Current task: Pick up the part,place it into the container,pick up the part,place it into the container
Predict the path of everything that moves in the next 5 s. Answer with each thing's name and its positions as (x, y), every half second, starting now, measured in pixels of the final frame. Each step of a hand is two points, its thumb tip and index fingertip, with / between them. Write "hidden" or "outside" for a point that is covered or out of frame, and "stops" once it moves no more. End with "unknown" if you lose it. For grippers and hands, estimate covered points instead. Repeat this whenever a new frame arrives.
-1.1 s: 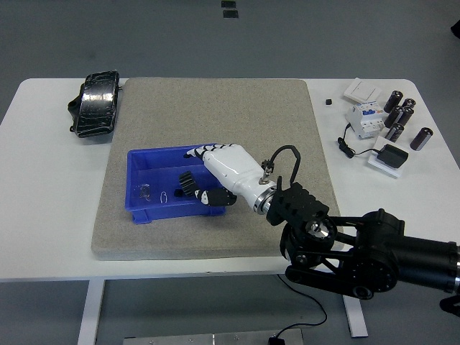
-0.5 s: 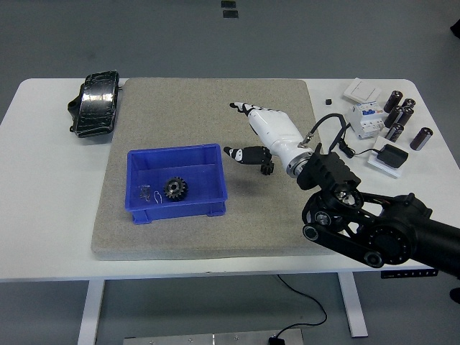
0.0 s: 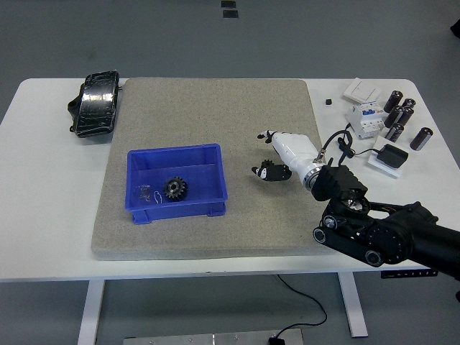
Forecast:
white and black robot hand: (253, 169)/(259, 137) (259, 183)/(262, 156) (267, 178)/(264, 160) (263, 177)/(260, 160) (259, 164)/(258, 148) (258, 164)/(262, 135) (254, 182)/(265, 144) (263, 184)/(269, 161) (261, 181)/(262, 163) (264, 182)/(262, 164) (264, 175)/(259, 158)

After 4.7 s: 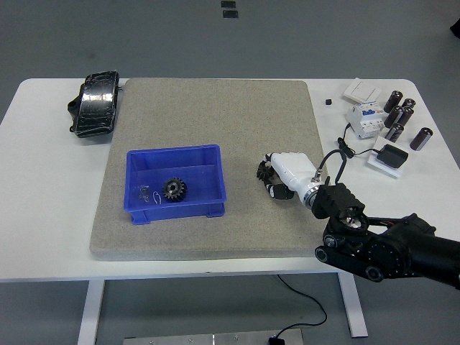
small black gear: (264, 173) (260, 162) (243, 155) (216, 159) (202, 174) (195, 188) stops
white and black robot hand: (267, 182)/(262, 165) (262, 170)/(258, 153) (246, 163)/(240, 146) (220, 168)/(212, 150) (210, 180)/(200, 156) (217, 172)/(212, 144) (253, 139)/(257, 116) (297, 117)/(301, 100) (331, 95)/(337, 80) (370, 74)/(377, 62) (415, 64)/(423, 53)

